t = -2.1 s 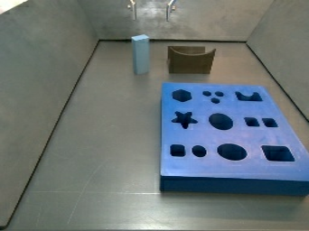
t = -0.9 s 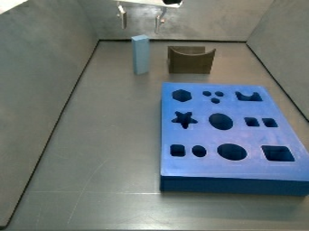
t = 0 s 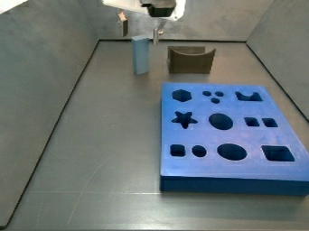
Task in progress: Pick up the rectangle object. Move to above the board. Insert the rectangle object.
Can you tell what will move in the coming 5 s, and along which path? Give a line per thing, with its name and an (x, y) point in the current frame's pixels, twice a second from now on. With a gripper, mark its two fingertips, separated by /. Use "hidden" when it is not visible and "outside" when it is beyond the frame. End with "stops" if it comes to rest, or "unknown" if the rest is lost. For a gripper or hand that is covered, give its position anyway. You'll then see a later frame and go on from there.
light blue rectangular block: (141, 54) (141, 54) (141, 54) (141, 54) (140, 54) (140, 54) (140, 46) (140, 38) (141, 28) (141, 9) (142, 4)
gripper: (155, 44)/(128, 37) (152, 51)/(130, 41) (149, 58)/(132, 47) (149, 62)/(132, 50) (144, 65)/(137, 60) (144, 64)/(137, 59) (146, 60)/(138, 55) (145, 57)/(137, 53) (146, 37)/(137, 34) (146, 14)/(137, 12) outside

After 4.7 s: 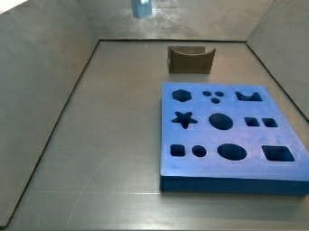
light blue rectangular block: (141, 1) (143, 6) (145, 12) (148, 17) (153, 27) (161, 35) (182, 35) (199, 41) (215, 69) (236, 92) (258, 103)
gripper: (146, 3)/(136, 1) outside (154, 7)/(136, 5) (164, 25)/(140, 23) (164, 27)/(139, 25) (176, 59)/(151, 58) (196, 59)/(170, 60) (210, 56)/(185, 57) (224, 80)/(198, 79) (250, 100)/(223, 100) (270, 119)/(242, 120)

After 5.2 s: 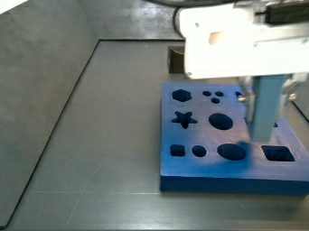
light blue rectangular block: (266, 107) (291, 81) (287, 80) (283, 80) (281, 78) (279, 73) (276, 77) (275, 82) (276, 88) (278, 95) (280, 103)
gripper: (278, 118)/(249, 118) (306, 96)/(272, 95) (302, 97)/(269, 93) (296, 100)/(265, 92) (294, 99)/(266, 89) (289, 98)/(264, 83) (279, 104)/(261, 88) (269, 111)/(258, 94) (279, 122)/(268, 103) (275, 132)/(264, 113) (273, 133)/(262, 115)

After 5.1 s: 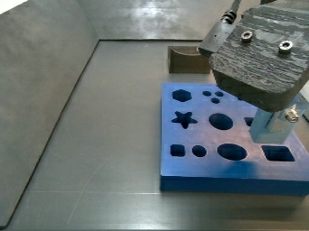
light blue rectangular block: (281, 104) (285, 113) (289, 121) (292, 128) (292, 129) (290, 129) (289, 130) (289, 130) hidden hidden hidden
blue board with shaped holes: (227, 136) (227, 136) (227, 136) (227, 136) (227, 136) (227, 136) (226, 136) (226, 136) (224, 135) (222, 135) (221, 134)
gripper: (277, 131)/(265, 113) (269, 144)/(259, 126) (279, 146)/(267, 129) (295, 155)/(280, 136) (285, 155)/(276, 136) (285, 153)/(274, 134) (291, 151)/(279, 132) (293, 150)/(279, 131) (282, 150)/(271, 131) (276, 160)/(266, 140) (274, 161)/(266, 140)

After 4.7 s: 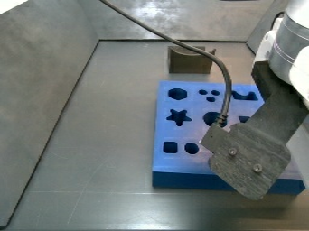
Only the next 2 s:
blue board with shaped holes: (222, 135) (220, 134) (211, 132) (209, 130) (211, 127)
gripper: (275, 161)/(266, 140) (273, 160)/(265, 139) (263, 157)/(257, 135) (259, 157)/(253, 136) (258, 156)/(254, 135)

